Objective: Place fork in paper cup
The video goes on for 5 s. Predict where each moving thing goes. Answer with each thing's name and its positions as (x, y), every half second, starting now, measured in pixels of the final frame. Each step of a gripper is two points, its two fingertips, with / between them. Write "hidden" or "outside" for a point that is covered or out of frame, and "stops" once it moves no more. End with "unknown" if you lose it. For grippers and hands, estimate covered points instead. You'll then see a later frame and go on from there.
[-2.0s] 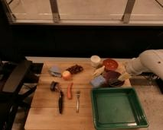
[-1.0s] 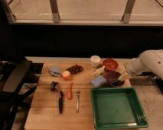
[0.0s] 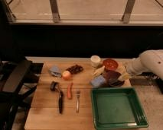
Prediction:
robot's right gripper: (120, 79)/(123, 65) (119, 79)/(121, 65) (108, 80)/(106, 64) (93, 82)/(88, 67) (86, 90)/(78, 76) (86, 95)/(77, 81) (85, 95)/(76, 81) (84, 95)/(76, 82) (83, 96)/(77, 84) (81, 97)/(78, 84) (79, 97)/(78, 85)

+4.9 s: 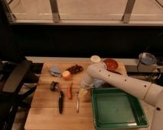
metal fork: (78, 101) (78, 101) (78, 101) (76, 106) (76, 107) (76, 101) (81, 88) (86, 74) (90, 61) (92, 56) (94, 53)
robot's right gripper: (79, 97)/(79, 84) (78, 98)/(77, 85) (78, 100)/(77, 88) (78, 99)/(78, 92) (78, 95)/(78, 95) (79, 90)/(79, 89) (82, 82)/(82, 81) (87, 69)/(86, 67) (92, 52)/(92, 51) (93, 50)/(93, 49) (95, 47)/(94, 46)

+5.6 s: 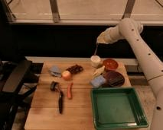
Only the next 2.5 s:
metal fork: (96, 49) (97, 52) (97, 53) (96, 56) (96, 58) (96, 60)
robot's right gripper: (98, 42)/(98, 41) (99, 45)/(99, 44) (99, 47)/(99, 46) (99, 50)/(99, 49) (98, 54)/(98, 53) (98, 58)/(99, 52)

